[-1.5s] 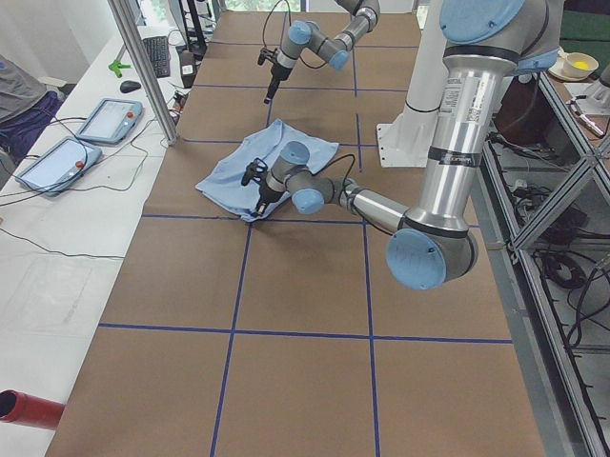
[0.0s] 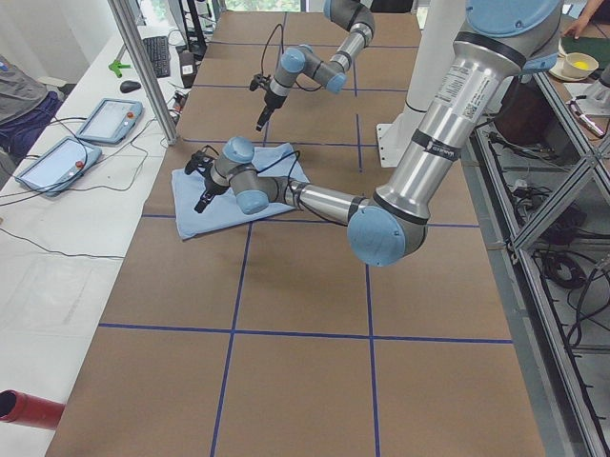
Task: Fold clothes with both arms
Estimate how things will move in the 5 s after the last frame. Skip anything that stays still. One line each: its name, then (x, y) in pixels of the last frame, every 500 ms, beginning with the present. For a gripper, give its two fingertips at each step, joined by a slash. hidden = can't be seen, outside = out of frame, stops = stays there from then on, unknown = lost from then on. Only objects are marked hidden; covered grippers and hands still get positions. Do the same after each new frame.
light blue shirt: (238, 190) (238, 190) (238, 190) (238, 190) (238, 190) (238, 190) (238, 190) (261, 173) (285, 154) (294, 149) (299, 147)
robot's left gripper: (196, 211)/(210, 194) (204, 208)/(216, 189) stops
robot's right gripper: (260, 128)/(266, 118) (261, 147)/(267, 137) (268, 153)/(272, 145) (268, 153)/(273, 145) (269, 153)/(273, 145) (270, 152)/(272, 148) (271, 150)/(271, 150) (276, 141)/(276, 141) (309, 124)/(309, 124) (336, 116)/(336, 115) (340, 122)/(340, 116)

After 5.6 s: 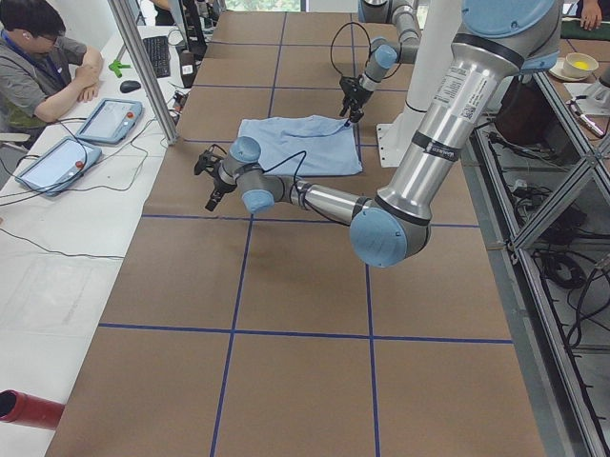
robot's left gripper: (210, 208)/(221, 189) (210, 209)/(221, 190) (210, 209)/(221, 190) (210, 209)/(221, 190) (210, 209)/(221, 190) (210, 209)/(221, 190) (210, 209)/(221, 190) (222, 194)/(232, 174) (281, 176)/(285, 154) (331, 175)/(329, 154) (351, 172)/(348, 158)
robot's right gripper: (346, 127)/(341, 117) (345, 128)/(341, 121) (343, 127)/(342, 124) (342, 125)/(342, 125) (335, 117)/(335, 117) (346, 113)/(346, 113) (350, 118)/(350, 114) (335, 114)/(336, 106) (327, 108)/(331, 104) (323, 106)/(329, 103) (322, 106)/(328, 103)

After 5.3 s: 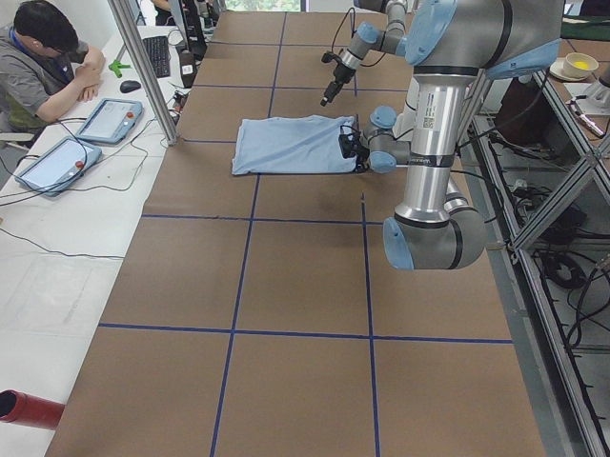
robot's left gripper: (354, 171)/(351, 158) (359, 171)/(355, 157) (359, 169)/(356, 158) (358, 164)/(358, 163) (358, 163)/(358, 162) (358, 163)/(358, 162) (358, 162)/(357, 162) (358, 162)/(357, 161) (358, 162)/(357, 161) (358, 161)/(358, 160) (360, 147)/(360, 146)
robot's right gripper: (322, 106)/(328, 103) (322, 107)/(328, 104) (322, 107)/(328, 104) (321, 111)/(329, 108) (327, 116)/(334, 113) (342, 122)/(350, 118) (348, 126)/(355, 121) (345, 129)/(353, 124) (343, 130)/(349, 126) (345, 129)/(346, 128) (345, 120)/(346, 120)

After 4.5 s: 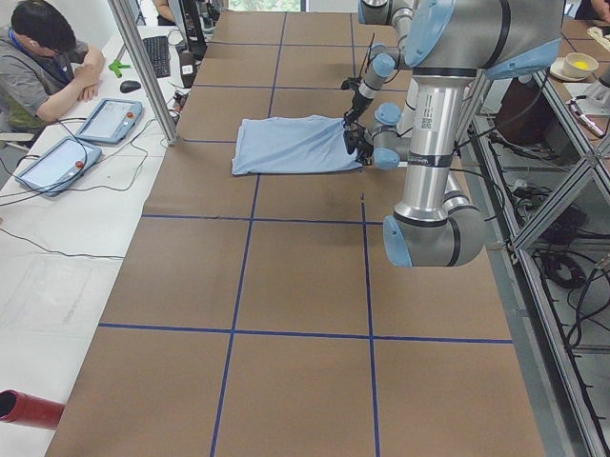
light blue shirt: (296, 146) (307, 143) (316, 141) (311, 145) (306, 149) (301, 151) (298, 151) (296, 151) (293, 151) stops
robot's left gripper: (358, 161)/(358, 160) (361, 146)/(361, 145) (373, 117)/(373, 117) (353, 117)/(353, 116) (316, 132)/(316, 132) (291, 155)/(291, 154) (283, 160)/(283, 160) (275, 159)/(275, 159) (273, 160)/(273, 158) (273, 162)/(276, 147) (273, 163)/(276, 145)
robot's right gripper: (345, 129)/(346, 128) (345, 119)/(346, 119) (354, 94)/(355, 94) (339, 96)/(339, 96) (308, 109)/(309, 109) (291, 125)/(292, 125) (286, 127)/(287, 126) (282, 123)/(283, 123) (280, 126)/(284, 123) (286, 130)/(293, 120) (286, 136)/(292, 123)

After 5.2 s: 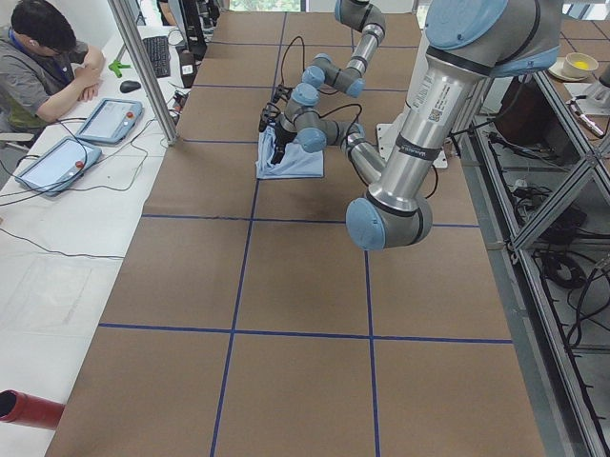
light blue shirt: (290, 151) (284, 145) (279, 140) (279, 139) (279, 139) (279, 139) (278, 140) (273, 143) (269, 146) (266, 149) (263, 152)
robot's left gripper: (273, 163)/(276, 145) (273, 164)/(277, 146) (274, 165)/(277, 147) (265, 163)/(264, 149) (259, 163)/(258, 154) (259, 162)/(258, 154) (259, 161)/(259, 157) (257, 158)/(257, 158) (240, 167)/(240, 167) (234, 172)/(234, 172) (235, 172)/(239, 161)
robot's right gripper: (282, 135)/(287, 121) (261, 119)/(267, 105) (251, 110)/(258, 98) (254, 108)/(260, 96) (254, 108)/(261, 96) (255, 108)/(261, 96) (255, 108)/(261, 96) (255, 108)/(261, 96) (255, 108)/(261, 96) (255, 109)/(261, 97) (256, 101)/(261, 90)

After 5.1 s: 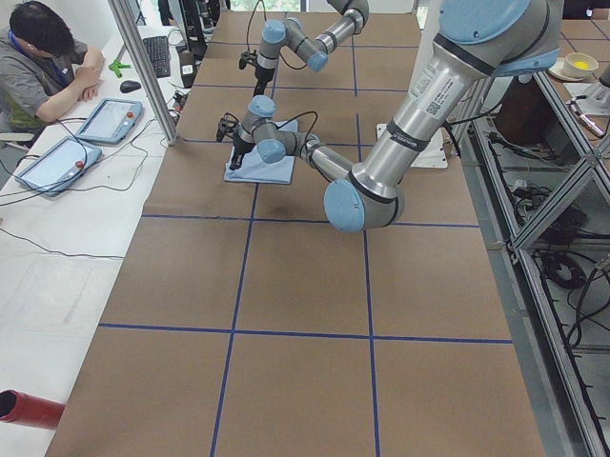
robot's left gripper: (236, 173)/(241, 160) (241, 196)/(254, 179) (237, 256)/(255, 233) (264, 313)/(274, 282) (286, 333)/(294, 300) (286, 340)/(295, 306) (281, 332)/(289, 298) (280, 331)/(289, 297) stops
robot's right gripper: (256, 99)/(261, 87) (262, 66)/(263, 56) (280, 29)/(279, 21) (301, 20)/(302, 12) (306, 19)/(308, 11) (308, 15)/(310, 7) (311, 10)/(314, 2) stops

